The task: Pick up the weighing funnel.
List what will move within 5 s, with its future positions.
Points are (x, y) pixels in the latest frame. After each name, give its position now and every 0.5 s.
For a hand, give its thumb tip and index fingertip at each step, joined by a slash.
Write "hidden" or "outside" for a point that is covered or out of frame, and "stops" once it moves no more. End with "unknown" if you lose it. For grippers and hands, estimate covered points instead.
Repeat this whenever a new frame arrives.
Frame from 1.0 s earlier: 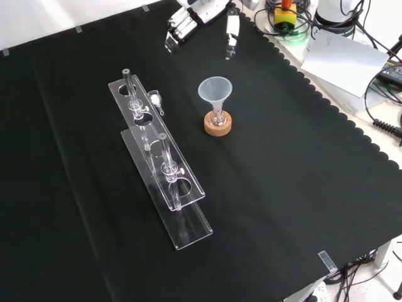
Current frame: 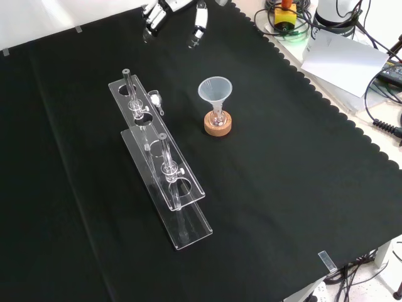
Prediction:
white five-fingered robot hand: (190, 47)/(148, 42) (178, 56)/(137, 54) (170, 73)/(133, 73) (167, 82)/(135, 81) (168, 87)/(136, 86) (167, 92)/(139, 90) (167, 94)/(140, 93) (167, 96)/(141, 93) (165, 97)/(142, 94) stops

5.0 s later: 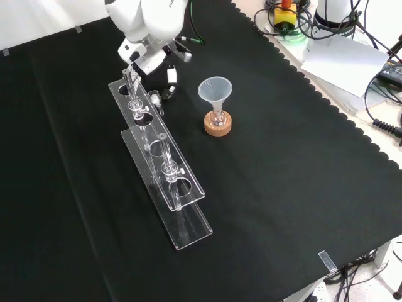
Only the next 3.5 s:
glass weighing funnel with white powder: (156, 101) (156, 102) (155, 101) (152, 94) (152, 83) (159, 73) (169, 65) (178, 57)
white five-fingered robot hand: (164, 98)/(143, 96) (164, 99)/(144, 96) (163, 99)/(143, 96) (161, 93)/(142, 90) (161, 81)/(141, 79) (169, 72)/(149, 69) (178, 64)/(157, 61) (188, 56)/(166, 53)

